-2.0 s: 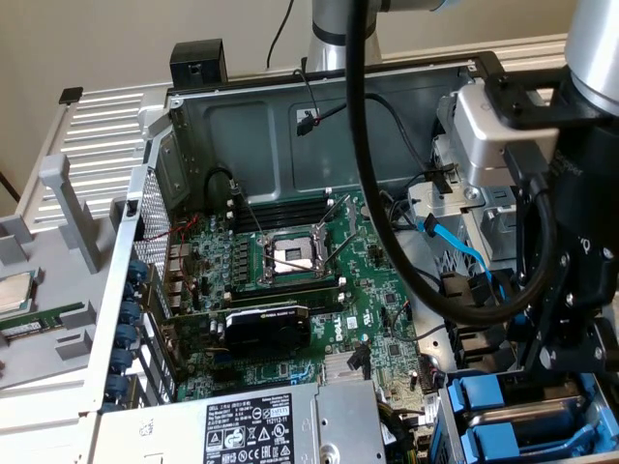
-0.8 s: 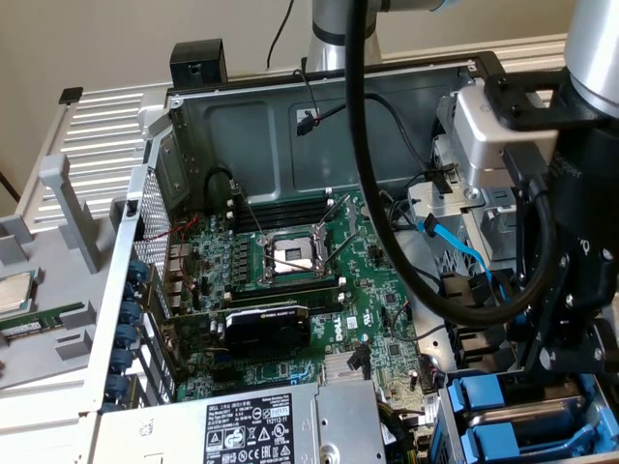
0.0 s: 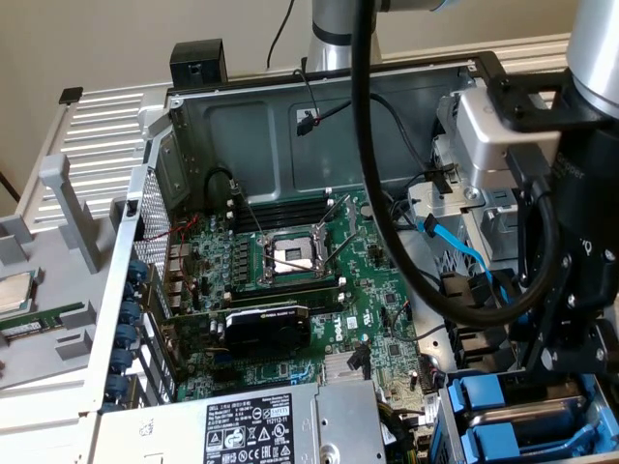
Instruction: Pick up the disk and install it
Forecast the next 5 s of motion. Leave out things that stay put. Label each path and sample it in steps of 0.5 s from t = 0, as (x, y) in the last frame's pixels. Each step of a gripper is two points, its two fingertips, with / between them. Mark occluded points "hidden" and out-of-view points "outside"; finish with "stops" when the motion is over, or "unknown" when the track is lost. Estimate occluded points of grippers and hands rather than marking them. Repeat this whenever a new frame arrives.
black robot gripper: (526, 381)/(536, 385) (526, 381)/(536, 385) (526, 382)/(536, 385) (526, 382)/(536, 386) (526, 382)/(536, 386) (526, 382)/(536, 386) (526, 383)/(536, 387) (530, 383)/(540, 387) (534, 381)/(544, 385) (540, 367)/(551, 371) (547, 353)/(557, 357)

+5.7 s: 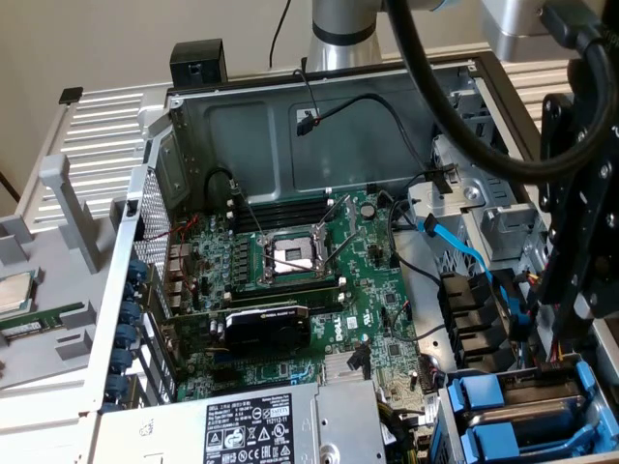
black robot gripper: (555, 334)/(567, 337) (555, 334)/(567, 337) (555, 333)/(566, 337) (552, 331)/(563, 335) (540, 329)/(551, 333) (527, 330)/(538, 334) (518, 333)/(530, 337) (513, 336)/(524, 340) (510, 337)/(522, 340) stops

